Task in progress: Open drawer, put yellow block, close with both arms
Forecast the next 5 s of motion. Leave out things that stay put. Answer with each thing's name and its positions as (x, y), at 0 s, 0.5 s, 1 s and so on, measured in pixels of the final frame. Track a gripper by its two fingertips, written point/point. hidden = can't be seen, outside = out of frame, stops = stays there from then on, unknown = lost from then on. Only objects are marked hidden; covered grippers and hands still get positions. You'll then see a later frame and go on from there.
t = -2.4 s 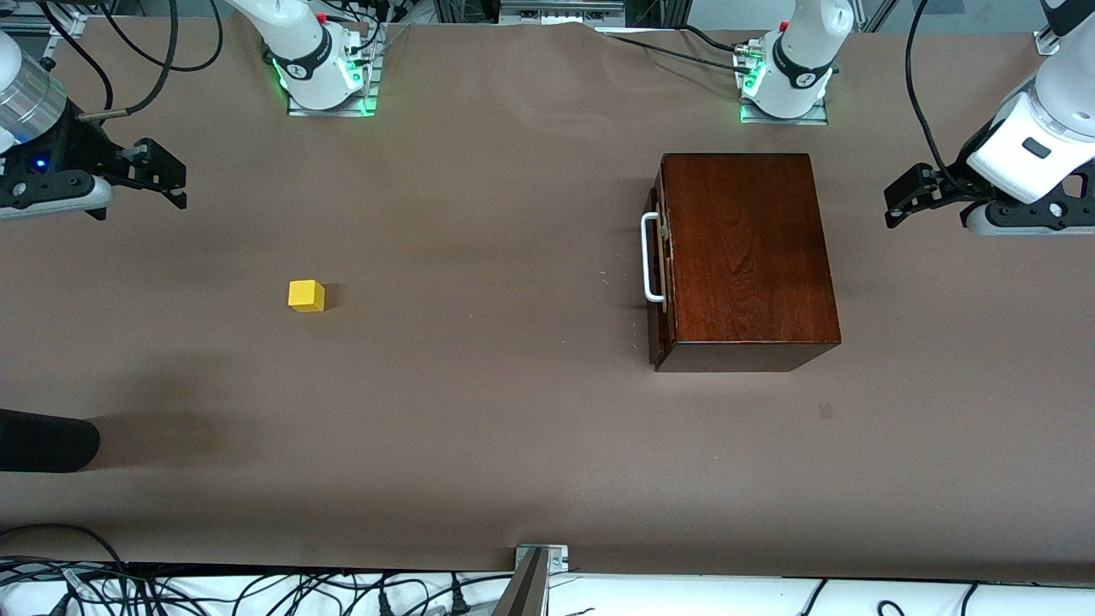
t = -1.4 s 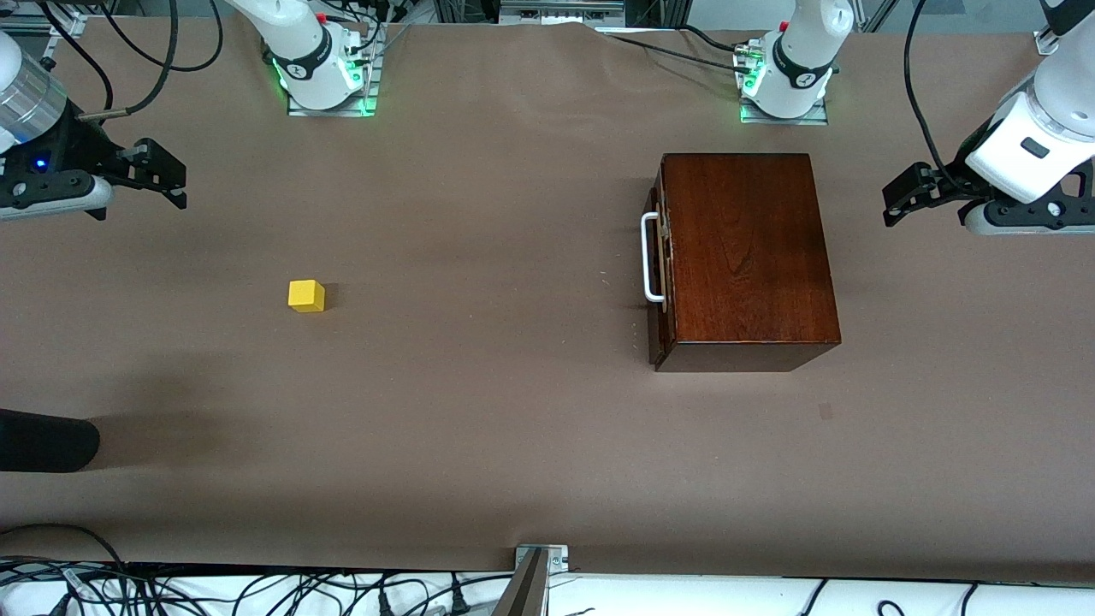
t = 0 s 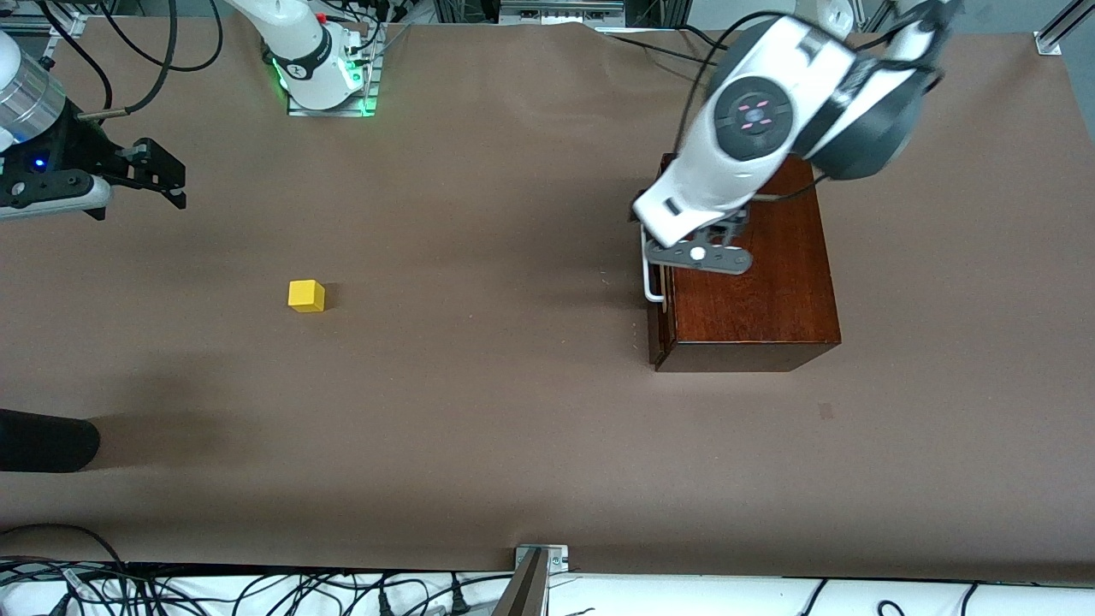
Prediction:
wooden drawer with white handle: (732, 262) (732, 262) (732, 262) (732, 262) (728, 262) (701, 262) (671, 262) (656, 262) (643, 262) stops
robot's left gripper: (655, 220)/(714, 228) (613, 252)/(665, 255) (610, 258)/(660, 260) (600, 259)/(648, 258) (595, 260)/(643, 259) (568, 258)/(615, 259) (536, 257)/(583, 261) (525, 256)/(572, 259) (511, 259)/(558, 260) (498, 249)/(547, 252) (541, 236)/(596, 232)
robot's right gripper: (106, 213)/(180, 204) (106, 213)/(179, 204) (105, 214)/(179, 204) (105, 215)/(178, 205) (101, 218)/(177, 208) (124, 240)/(195, 230) (154, 265)/(219, 255) (208, 298)/(264, 290) (252, 307)/(300, 302) (271, 306)/(315, 304) (286, 306)/(315, 305)

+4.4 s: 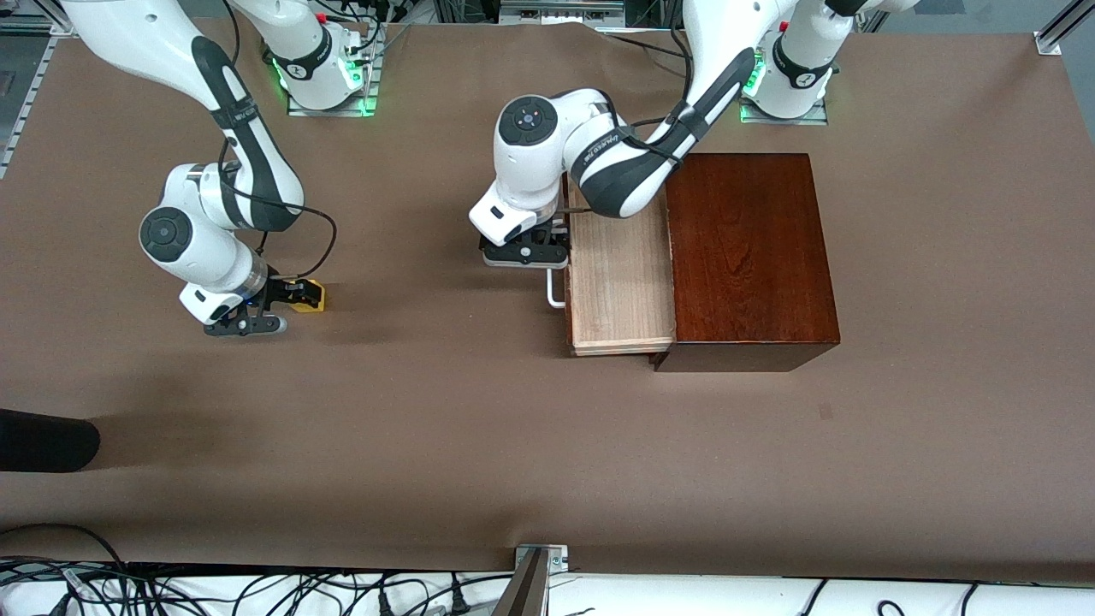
yellow block: (306, 296) (306, 296) (310, 296) (338, 290) (482, 245) (567, 215) (596, 215) (597, 229) (593, 242) (590, 253) (592, 256)
robot's left gripper: (501, 253)/(549, 255) (520, 238)/(573, 237) (672, 237)/(738, 228) (796, 238)/(869, 239) (887, 225)/(958, 224) (884, 213)/(955, 214) (881, 212)/(952, 214) (879, 212)/(950, 214) (878, 212)/(949, 214) (865, 206)/(937, 210) (854, 203)/(926, 209)
robot's right gripper: (269, 306)/(313, 304) (282, 306)/(317, 304) (287, 308)/(313, 306) (326, 305)/(354, 295) (470, 262)/(493, 239) (594, 227)/(604, 202) (608, 232)/(611, 207) (608, 258)/(606, 233) (600, 267)/(597, 243) (601, 282)/(598, 243) (597, 281)/(602, 234)

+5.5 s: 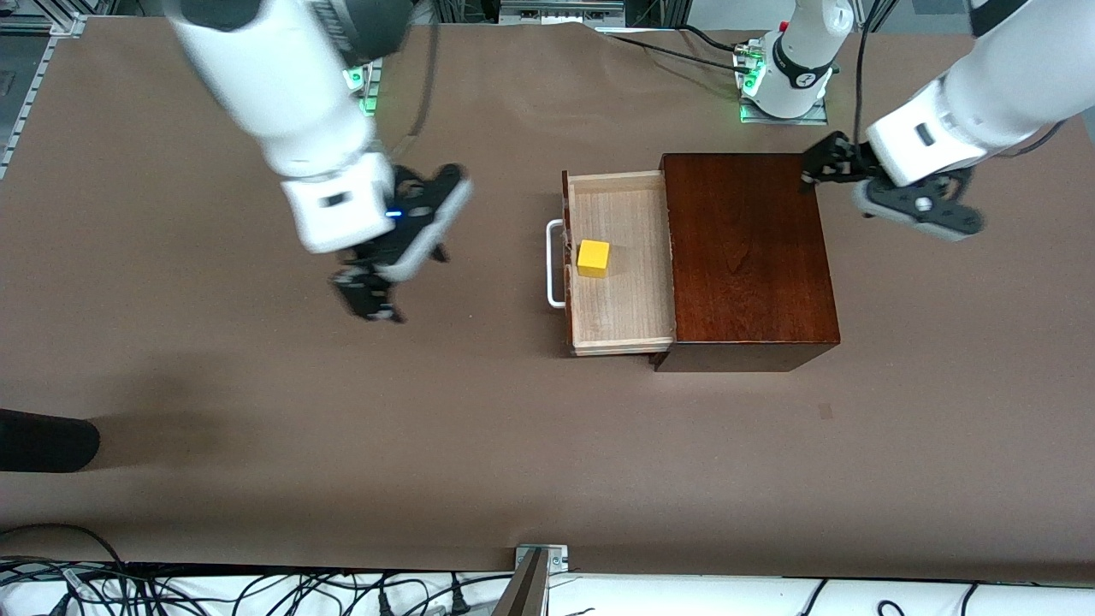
yellow block: (594, 258) (594, 258) (594, 258) (594, 258) (610, 256) (635, 253) hidden hidden hidden hidden hidden
wooden drawer with white handle: (637, 264) (637, 264) (637, 264) (637, 264) (653, 263) (695, 262) (726, 262) stops
robot's left gripper: (808, 186)/(870, 206) (659, 147)/(696, 193) (556, 175)/(571, 225) (528, 227)/(524, 271) (560, 227)/(556, 271) (607, 222)/(608, 268) (631, 228)/(635, 275) (640, 229)/(644, 276) (637, 223)/(644, 273) (785, 236)/(825, 290) (905, 241)/(972, 271)
robot's right gripper: (403, 319)/(443, 263) (176, 262)/(246, 224) (130, 211)/(197, 200) (122, 211)/(190, 203) (133, 221)/(200, 212) (116, 225)/(186, 219) stops

